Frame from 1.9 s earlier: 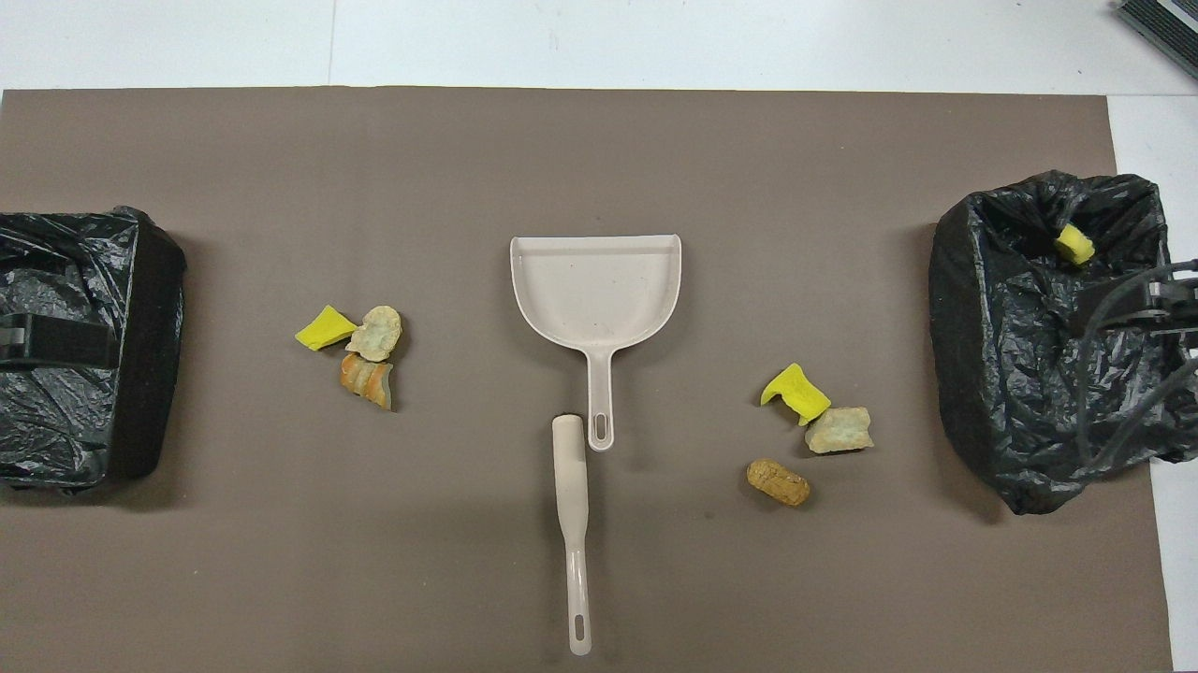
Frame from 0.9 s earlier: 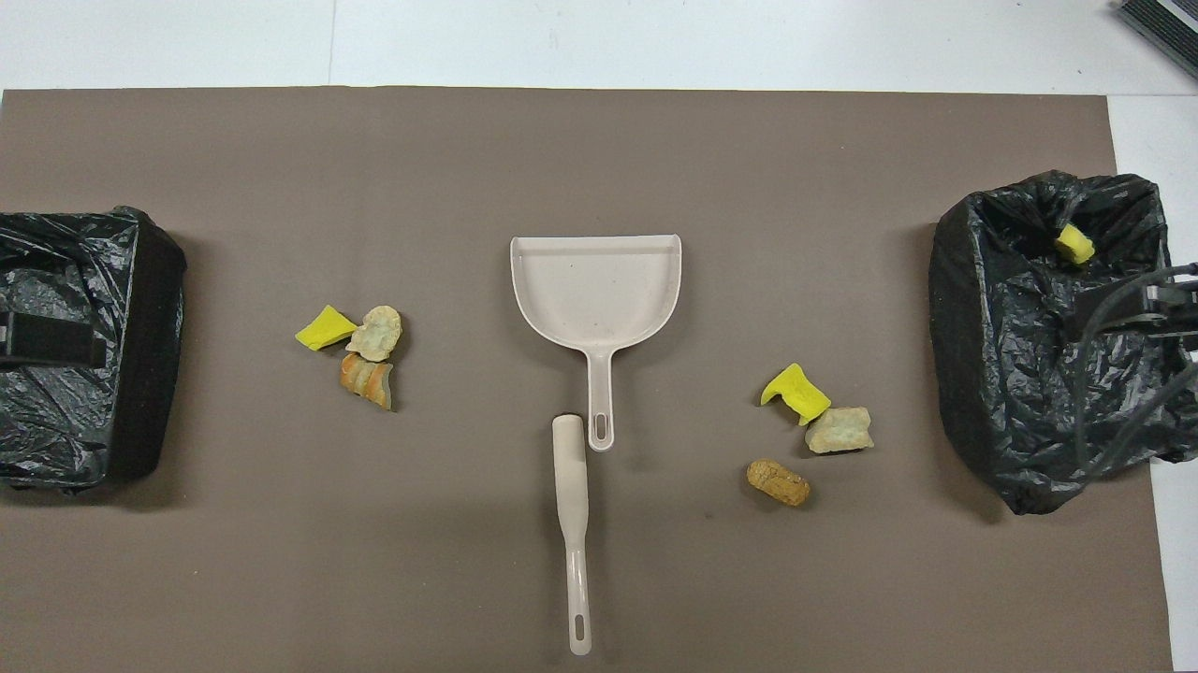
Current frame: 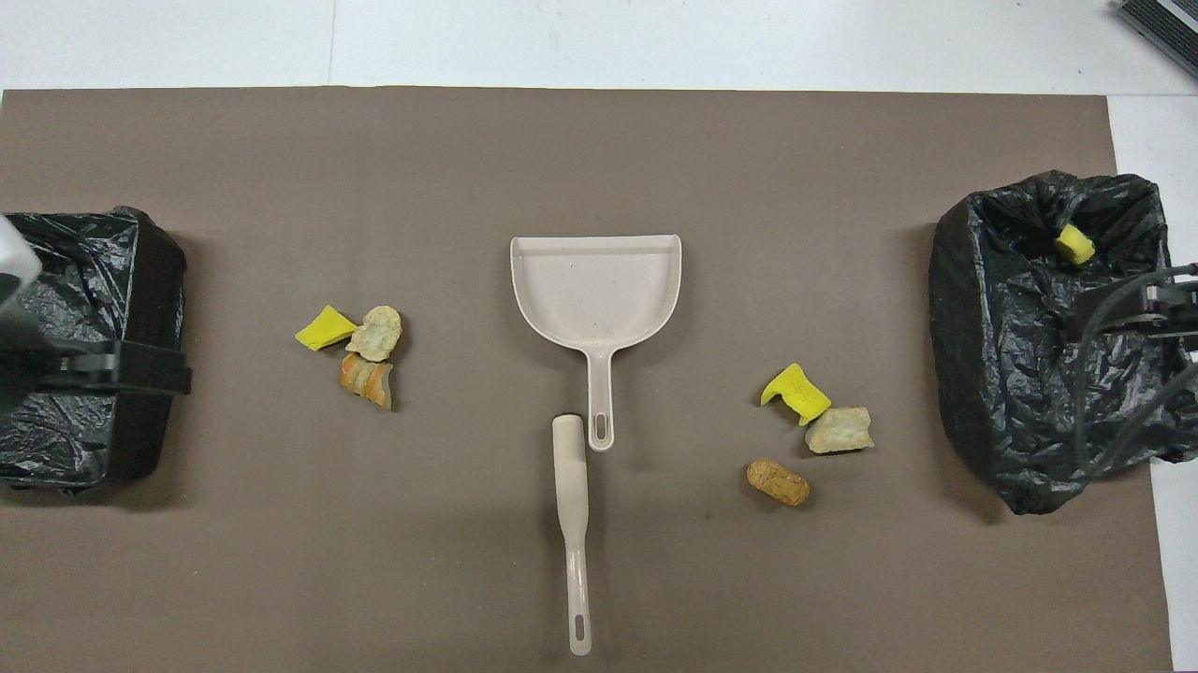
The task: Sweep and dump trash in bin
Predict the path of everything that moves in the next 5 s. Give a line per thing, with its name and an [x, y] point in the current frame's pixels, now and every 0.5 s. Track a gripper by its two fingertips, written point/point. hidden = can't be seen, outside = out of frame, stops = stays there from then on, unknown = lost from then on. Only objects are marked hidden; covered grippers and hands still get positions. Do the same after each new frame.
beige hand brush: [573, 523] [573, 523] [573, 523] [573, 523] [573, 523] [573, 523] [571, 522] [540, 504] [440, 451] [333, 382] [271, 334]
robot's left gripper: [175, 378]/[60, 381] [403, 417]/[307, 421] [545, 509]/[460, 511] [595, 560]/[520, 560] [602, 556]/[529, 557] [609, 565]/[537, 566] [594, 575]/[561, 575] [564, 564]/[545, 564] [448, 508]/[427, 509] [342, 446]/[320, 446] [294, 385]/[274, 387]
robot's right gripper: [1183, 337]/[1073, 329] [1178, 349]/[1068, 342] [1034, 336]/[935, 343] [872, 312]/[788, 322] [752, 312]/[675, 314] [701, 318]/[626, 319] [678, 326]/[604, 326] [681, 322]/[607, 323] [657, 340]/[585, 341] [631, 385]/[568, 389] [635, 403]/[584, 406]

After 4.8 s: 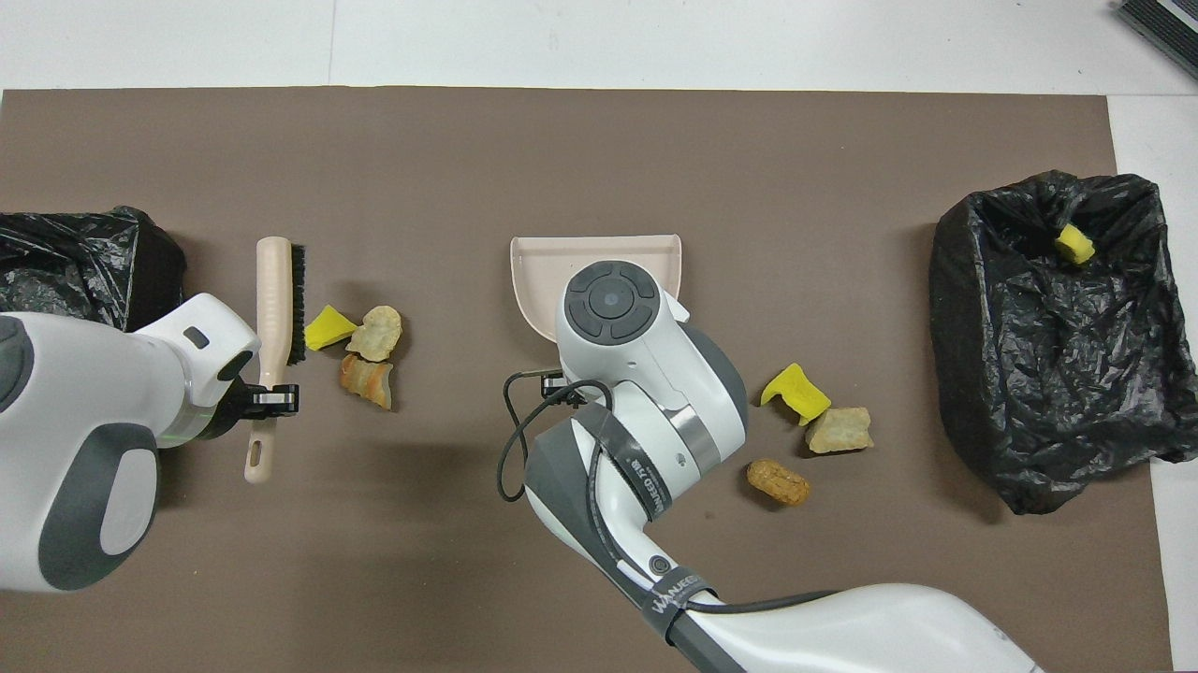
beige dustpan: [597, 308] [597, 308] [600, 308] [597, 295] [592, 279] [580, 316] [594, 350] [583, 373] [575, 380] stops
beige hand brush: [273, 344] [269, 323] [269, 327] [276, 352] [284, 379] [290, 364] [267, 351] [264, 320] [273, 313] [335, 368] [453, 416]
yellow and green sponge piece: [324, 329] [324, 329] [321, 332] [322, 343] [324, 355] [339, 360] [328, 353] [328, 325] [332, 303] [365, 339] [482, 377]
pale oval bread piece: [376, 333] [376, 333] [376, 333] [376, 333] [376, 333] [380, 332] [375, 331] [376, 333] [376, 333] [395, 327] [513, 326]
orange striped bread piece: [367, 380] [367, 380] [367, 380] [367, 380] [367, 380] [378, 383] [378, 383] [378, 383] [378, 383] [393, 393] hidden
robot's left gripper: [285, 405]/[264, 406] [290, 375]/[270, 377] [280, 381]/[260, 382] [285, 397]/[265, 398] [295, 430]/[276, 431] [304, 399]/[284, 402] [287, 414]/[267, 418] [289, 352]/[270, 359] [295, 360]/[277, 368] [354, 415]/[336, 421] [477, 462]/[459, 464]
robot's right gripper: [632, 396]/[578, 400] [624, 406]/[597, 407] [624, 409]/[599, 411] [627, 400]/[603, 404] [671, 369]/[650, 382] [700, 355]/[689, 377] [719, 349]/[717, 373] [695, 357]/[695, 381] stops

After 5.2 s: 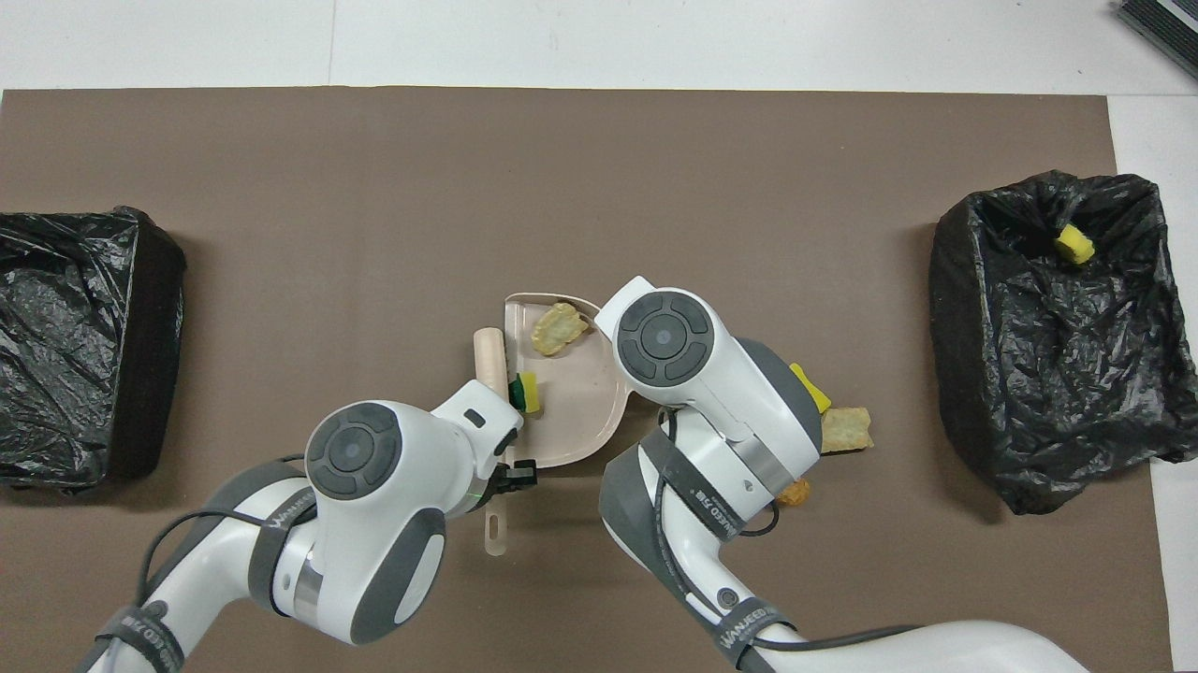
beige dustpan: [575, 380] [575, 380] [575, 380] [575, 380] [575, 380] [575, 380] [575, 380] [576, 378] [604, 356] [642, 330] [722, 290]
beige hand brush: [494, 434] [478, 438] [428, 463] [388, 480] [399, 467] [478, 448] [539, 439] [509, 396] [452, 396] [414, 406] [454, 450]
yellow and green sponge piece: [524, 393] [516, 401] [464, 414] [427, 423] [431, 421] [506, 407] [565, 406] [582, 401] [611, 380] [649, 357] [728, 321]
pale oval bread piece: [558, 327] [558, 327] [558, 327] [558, 327] [558, 327] [558, 327] [558, 327] [560, 326] [588, 303] [626, 277] [704, 233]
orange striped bread piece: hidden hidden [440, 441] [440, 441] [440, 441] [490, 439] hidden [537, 423] [560, 404] [594, 382] [671, 347]
robot's left gripper: [512, 481]/[493, 483] [526, 483]/[507, 487] [443, 491]/[424, 500] [419, 528]/[400, 537] [433, 506]/[416, 516] [506, 489]/[488, 496] [565, 486]/[546, 491] [538, 444]/[519, 452] [447, 433]/[426, 438] [430, 467]/[407, 469] [465, 506]/[442, 508]
robot's right gripper: [688, 363]/[688, 387] [688, 363]/[688, 387] [688, 363]/[688, 387] [688, 363]/[688, 387] [688, 363]/[688, 387] [688, 361]/[688, 385] [688, 362]/[688, 385] [688, 362]/[688, 385] [697, 353]/[696, 377] [770, 311]/[770, 336] [860, 274]/[860, 300]

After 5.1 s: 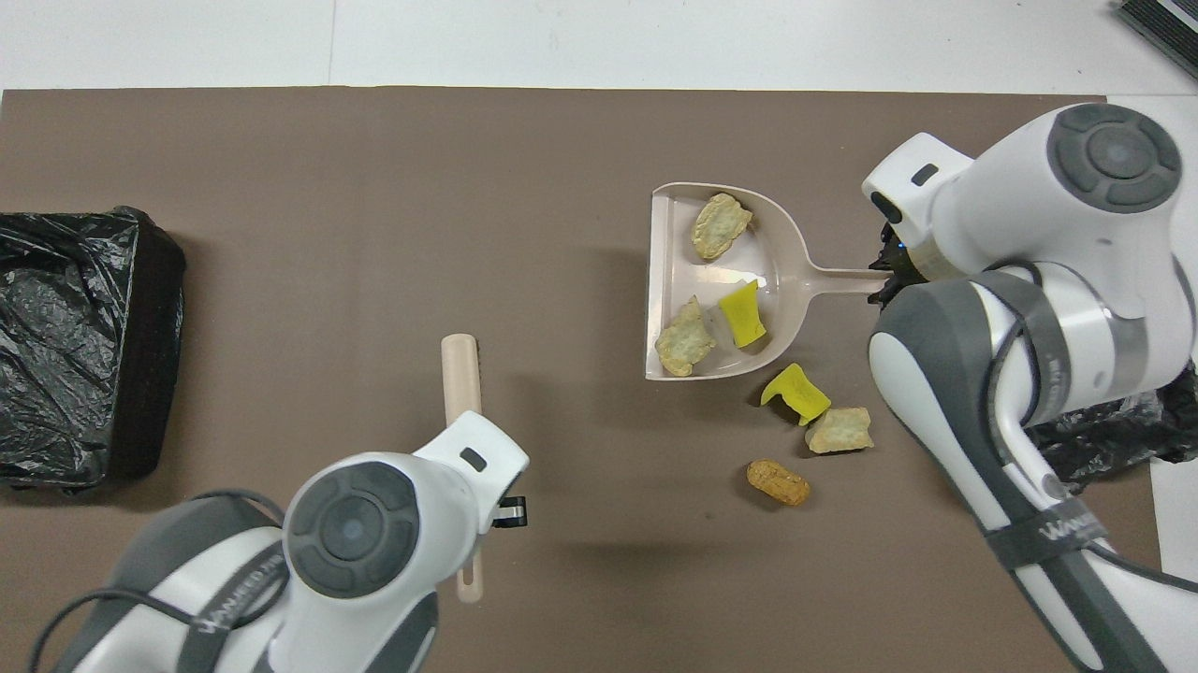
beige dustpan: [737, 282] [779, 267] [895, 273] [1062, 305] [1174, 326] [1194, 349] hidden [1187, 314] [1059, 298] [935, 267] [793, 255]
beige hand brush: [466, 456] [562, 506] [584, 512] [593, 503] stops
yellow and green sponge piece: [743, 314] [781, 302] [895, 310] [1067, 339] hidden [1196, 368] [1162, 366] hidden [1151, 370] hidden hidden
pale oval bread piece: [721, 224] [762, 210] [868, 209] [1041, 244] [1154, 264] [1105, 269] [1080, 269] [1080, 269] hidden [1080, 269] [1080, 269]
orange striped bread piece: [685, 338] [723, 325] [836, 333] [1005, 364] [1134, 383] [1098, 381] [1074, 380] [1074, 380] [1074, 380] hidden hidden
robot's left gripper: [482, 512]/[460, 515] [585, 555]/[565, 559] [605, 564]/[585, 567] [621, 555]/[602, 558] [611, 540]/[592, 543] [609, 537]/[586, 540] [573, 451]/[504, 471] [461, 390]/[386, 409] [342, 360]/[260, 372] [248, 321]/[156, 338] [153, 325]/[44, 336]
robot's right gripper: [877, 269]/[876, 296] [919, 259]/[918, 286] [1055, 263]/[1056, 292] outside outside outside outside outside outside [1065, 337]/[1045, 358] [856, 344]/[831, 352]

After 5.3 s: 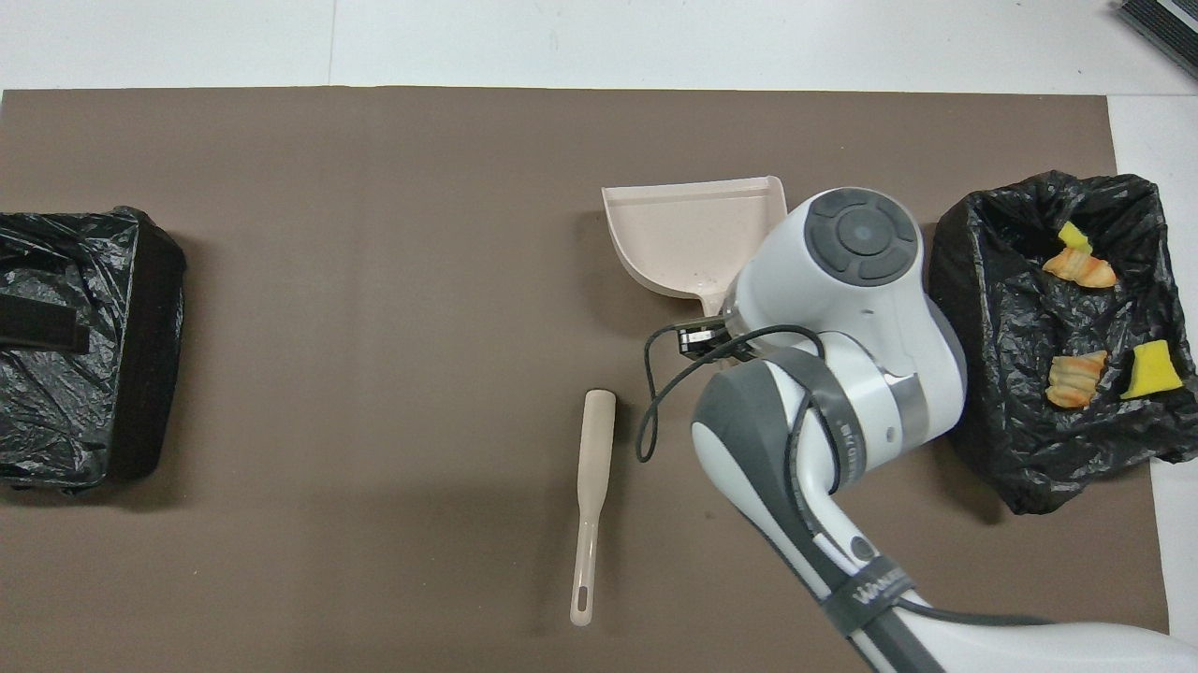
beige dustpan: [702, 249] [630, 265] [612, 269] stops
beige hand brush: [593, 497] [593, 497] [593, 497] [593, 497] [593, 497] [593, 497] [589, 497] [605, 516] [681, 525] [791, 505] [848, 504]
robot's left gripper: [75, 338]/outside [99, 340]/outside [119, 317]/[7, 319] [128, 321]/[16, 321] [122, 322]/[10, 322] [164, 283]/[55, 280] [289, 237]/[192, 234] [443, 247]/[356, 248] [570, 298]/[491, 299] [623, 315]/[550, 320] [641, 340]/[573, 342]
robot's right gripper: [737, 351]/[711, 354] [632, 364]/[608, 365] [654, 350]/[592, 350] [684, 397]/[607, 400] [654, 487]/[577, 489] [631, 530]/[562, 531] [612, 536]/[572, 537] [606, 550]/[586, 550] [673, 593]/[653, 590] [794, 545]/[773, 539] [858, 557]/[837, 549]

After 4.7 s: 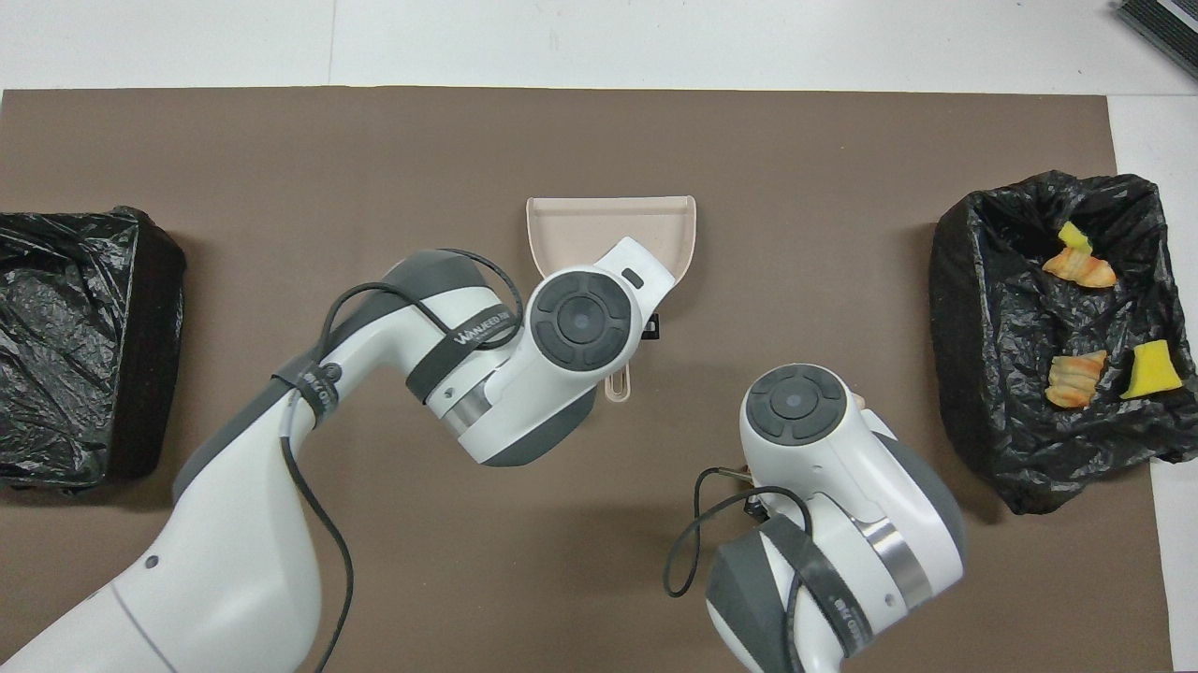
beige dustpan: [612, 269] [612, 269] [610, 267] [610, 268] [609, 264] [596, 244] [562, 269] [564, 330] [567, 365] [576, 378] [573, 379]
beige hand brush: [829, 497] [860, 508] [841, 492] [832, 478] [854, 476] [831, 482] [801, 489] [802, 511] [783, 555] [744, 499] [704, 427]
notched yellow sponge piece: hidden [796, 393] [794, 389] [766, 372] [766, 372] [759, 369] [736, 357] [736, 357] [736, 357] [730, 343] [702, 280]
pale bread chunk: hidden [841, 426] [831, 421] [809, 405] [810, 407] [799, 404] [769, 404] [769, 404] [769, 403] [763, 387] [736, 324]
brown nugget: hidden [777, 482] [777, 482] [773, 477] [775, 479] [771, 479] [756, 479] [756, 479] [752, 476] [718, 454] [671, 410]
robot's left gripper: [630, 328]/[559, 330] [641, 338]/[574, 339] [624, 326]/[601, 327] [624, 326]/[600, 327] [631, 335]/[590, 336] [578, 309]/[555, 302] [507, 328]/[491, 308] [483, 358]/[476, 335] [478, 389]/[474, 365] [483, 402]/[479, 378] [482, 406]/[478, 383]
robot's right gripper: [824, 542]/[803, 536] [866, 559]/[846, 551] [836, 542]/[816, 535] [832, 530]/[811, 524] [859, 529]/[838, 523] [822, 527]/[803, 522] [804, 533]/[784, 529] [821, 567]/[800, 562] [782, 622]/[762, 613] [736, 547]/[718, 539] [695, 481]/[676, 473]

